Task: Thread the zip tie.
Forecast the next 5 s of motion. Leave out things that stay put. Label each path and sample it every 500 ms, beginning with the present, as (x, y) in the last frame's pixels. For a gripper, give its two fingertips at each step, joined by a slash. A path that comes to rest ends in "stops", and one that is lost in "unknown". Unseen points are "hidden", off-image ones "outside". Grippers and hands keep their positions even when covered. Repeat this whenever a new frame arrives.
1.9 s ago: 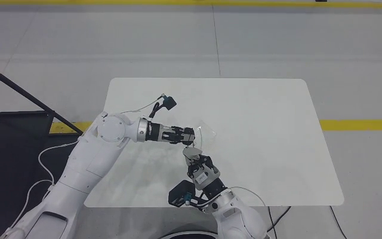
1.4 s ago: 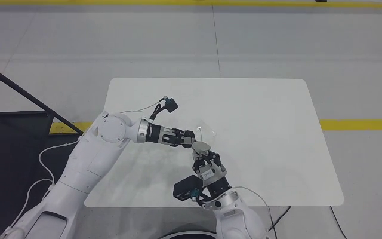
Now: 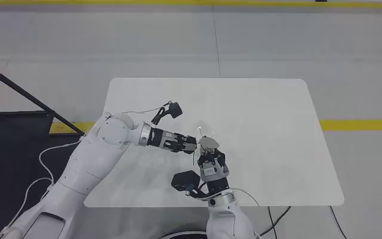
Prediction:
robot's right gripper: (204, 135)/(204, 135) (207, 133)/(207, 133) (207, 133)/(207, 133) (207, 132)/(207, 132) (204, 132)/(205, 132) (205, 132)/(206, 132) (209, 135)/(209, 135) (205, 135)/(205, 135) (193, 144)/(193, 144) stops

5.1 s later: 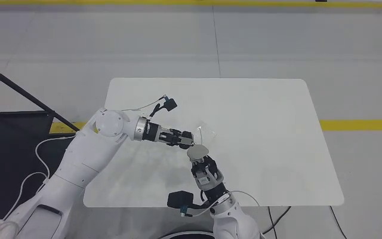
robot's left gripper: (193, 142)/(193, 142) (193, 142)/(193, 142) (193, 142)/(193, 142) (193, 142)/(193, 142) (193, 142)/(193, 142) (193, 142)/(193, 142) (193, 142)/(193, 142) (193, 140)/(193, 140) (192, 137)/(192, 137) (191, 132)/(191, 133) (193, 136)/(193, 136)
robot's right gripper: (191, 145)/(191, 145) (189, 147)/(189, 147) (190, 146)/(190, 146) (190, 146)/(190, 146) (186, 147)/(187, 147) (181, 151)/(181, 151) (185, 147)/(185, 147) (184, 151)/(184, 150) (186, 151)/(186, 150) (189, 148)/(189, 148) (190, 147)/(190, 147)

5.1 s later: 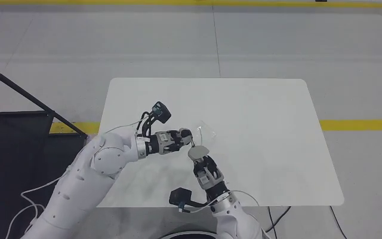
robot's left gripper: (193, 136)/(193, 137) (194, 138)/(194, 138) (195, 140)/(196, 140) (196, 141)/(196, 141) (197, 143)/(197, 144) (197, 144)/(197, 144) (193, 135)/(193, 135) (193, 136)/(193, 136) (191, 133)/(191, 133) stops
robot's right gripper: (192, 146)/(192, 146) (198, 143)/(198, 143) (200, 141)/(201, 140) (195, 142)/(196, 142) (198, 140)/(198, 140) (200, 139)/(200, 139) (198, 147)/(218, 142) (201, 160)/(248, 146) (199, 164)/(240, 148) (201, 171)/(226, 151) (194, 161)/(207, 148)

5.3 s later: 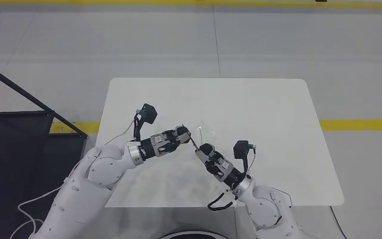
black zip tie: (192, 140) (192, 140) (193, 140) (196, 138) (202, 136) (207, 146) (203, 154) (200, 157) (200, 158) (201, 159) (204, 158)
robot's left gripper: (191, 133)/(191, 133) (191, 133)/(191, 133) (192, 134)/(192, 134) (189, 132)/(194, 139) (180, 130)/(184, 135) (177, 134)/(174, 136) (183, 142)/(175, 142) (187, 145)/(183, 143) (189, 146)/(186, 144) (190, 147)/(187, 147) (189, 148)/(189, 148)
robot's right gripper: (195, 151)/(201, 145) (191, 149)/(195, 146) (193, 145)/(193, 145) (198, 143)/(198, 143) (207, 143)/(207, 143) (214, 153)/(214, 153) (207, 163)/(207, 163) stops

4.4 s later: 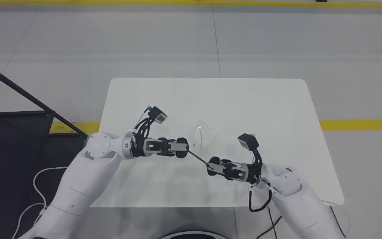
black zip tie: (200, 159) (204, 158) (207, 158) (208, 159) (205, 161) (202, 163) (201, 164) (201, 164) (200, 160) stops
robot's left gripper: (190, 147)/(187, 146) (189, 148)/(188, 148) (188, 147)/(188, 147) (183, 144)/(183, 144) (184, 147)/(180, 146) (189, 152)/(185, 151) (189, 152)/(186, 152) (188, 153)/(188, 153) (185, 149)/(185, 149) (178, 145)/(178, 145) (177, 146)/(177, 146)
robot's right gripper: (206, 164)/(206, 164) (207, 164)/(207, 164) (209, 163)/(208, 163) (213, 161)/(213, 161) (208, 168)/(208, 168) (206, 168)/(206, 167) (205, 168)/(205, 168) (205, 168)/(205, 168) (211, 167)/(211, 166) (218, 166)/(217, 165) (221, 168)/(221, 168)

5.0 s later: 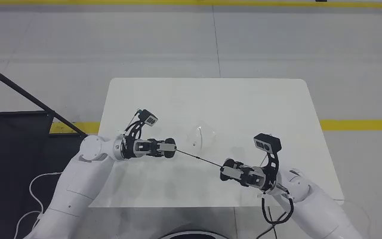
black zip tie: (199, 158) (198, 164) (196, 169) (192, 162) (190, 149) (194, 144) (205, 138) (204, 135) (205, 134) (203, 134) (202, 133)
robot's left gripper: (177, 146)/(177, 146) (177, 146)/(176, 146) (176, 143)/(165, 139) (160, 138)/(140, 132) (160, 138)/(139, 133) (156, 136)/(135, 130) stops
robot's right gripper: (221, 168)/(221, 168) (222, 170)/(222, 170) (214, 177)/(214, 177) (201, 170)/(201, 170) (200, 165)/(200, 165) (204, 152)/(204, 152) (213, 149)/(213, 149) (211, 144)/(211, 144) (208, 147)/(208, 147) (199, 152)/(209, 141) (194, 151)/(214, 133)

